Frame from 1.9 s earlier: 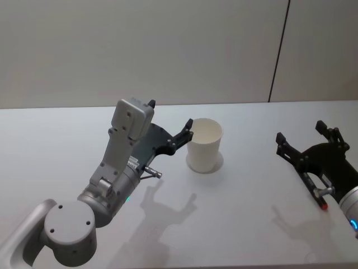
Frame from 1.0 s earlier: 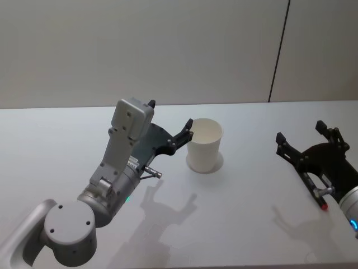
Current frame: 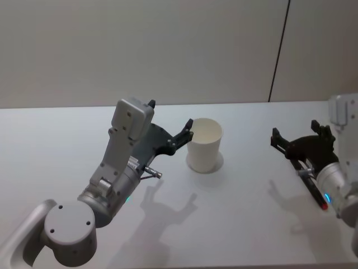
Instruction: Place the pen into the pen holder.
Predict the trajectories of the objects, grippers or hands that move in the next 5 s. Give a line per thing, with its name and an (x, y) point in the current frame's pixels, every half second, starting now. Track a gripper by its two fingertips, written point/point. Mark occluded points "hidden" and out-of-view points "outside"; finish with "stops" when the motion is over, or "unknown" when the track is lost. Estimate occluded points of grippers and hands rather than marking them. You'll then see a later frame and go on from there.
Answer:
black marker with red ends: (308, 182) (308, 182) (308, 182) (308, 182) (306, 182) (304, 183) (301, 175) (297, 156) (291, 130) (274, 110) (249, 96)
robot's right gripper: (275, 132)/(311, 124) (285, 139)/(320, 134) (293, 151)/(328, 148) (293, 167)/(326, 164) (293, 176)/(318, 173) (297, 179)/(306, 178) (295, 175)/(301, 174) (292, 153)/(298, 151) (286, 126)/(293, 124) (274, 99)/(280, 96) (244, 84)/(250, 81)

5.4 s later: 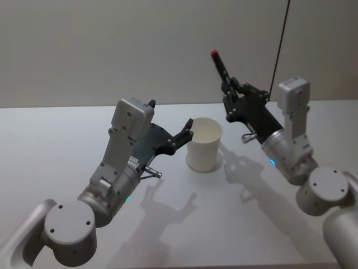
black marker with red ends: (229, 85) (211, 91) (202, 96) (199, 101) (205, 123) (209, 133) (212, 136) stops
robot's right gripper: (223, 85)/(230, 82) (204, 91)/(210, 87) (196, 95)/(201, 92) (193, 99)/(198, 96) (189, 103)/(199, 96) (183, 106)/(206, 91) (185, 96)/(214, 81) (189, 75)/(219, 62) (198, 68)/(230, 56) (219, 67)/(253, 57) (247, 71)/(282, 64)

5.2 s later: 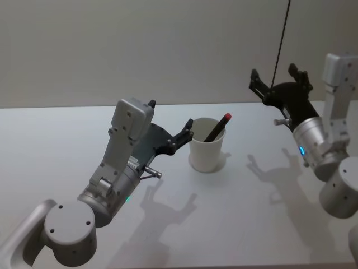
robot's left gripper: (152, 104)/(188, 122) (152, 104)/(188, 122) (152, 105)/(187, 123) (147, 114)/(181, 130) (136, 130)/(169, 141) (124, 143)/(156, 152) (118, 155)/(149, 164) (114, 168)/(143, 176) (118, 177)/(135, 182) (119, 181)/(130, 184) (119, 183)/(126, 185)
robot's right gripper: (253, 73)/(289, 68) (266, 81)/(302, 77) (269, 84)/(306, 79) stops

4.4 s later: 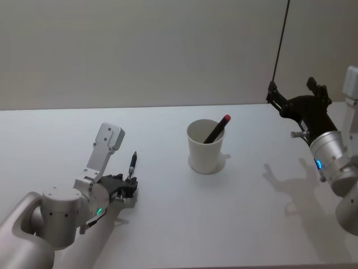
black and silver pen: (130, 175) (128, 172) (126, 169) (124, 166) (125, 143) (127, 119) (140, 102) (163, 95) (183, 100) (202, 112) (213, 126)
robot's left gripper: (119, 180)/(131, 184) (118, 183)/(126, 185) (120, 182)/(126, 184) (115, 170)/(121, 172) (108, 147)/(114, 149) (112, 124)/(119, 126) (130, 108)/(137, 111) (152, 103)/(158, 107) (172, 105)/(178, 110) (191, 116)/(195, 122) (201, 130)/(204, 138)

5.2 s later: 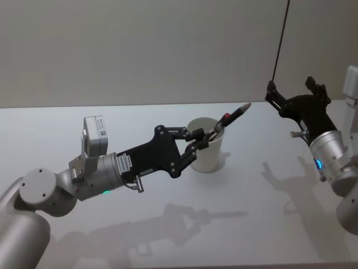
robot's right gripper: (269, 85)/(306, 80) (262, 86)/(298, 78) (257, 93)/(291, 82) (252, 109)/(280, 94) (250, 125)/(271, 104) (251, 140)/(267, 114) (253, 149)/(264, 120) (245, 147)/(252, 118) (238, 140)/(244, 111) (236, 139)/(238, 109) (226, 136)/(227, 114)

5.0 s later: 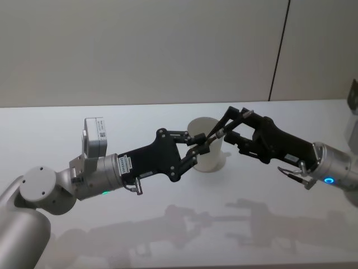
black and silver pen: (218, 135) (218, 136) (218, 135) (220, 132) (221, 129) (224, 125) (229, 113) (232, 102) (230, 95) (226, 95) (231, 96)
robot's left gripper: (204, 138)/(206, 146) (204, 138)/(206, 146) (204, 138)/(206, 146) (204, 135)/(209, 148) (202, 126)/(213, 158) (200, 123)/(213, 161) stops
robot's right gripper: (226, 136)/(227, 114) (222, 129)/(221, 120) (222, 124)/(222, 120) (224, 121)/(224, 116) (225, 119)/(225, 115) (226, 115)/(227, 110) (232, 101)/(233, 97) (235, 89)/(238, 85) (225, 84)/(229, 81) (219, 84)/(223, 80) (223, 88)/(228, 85)

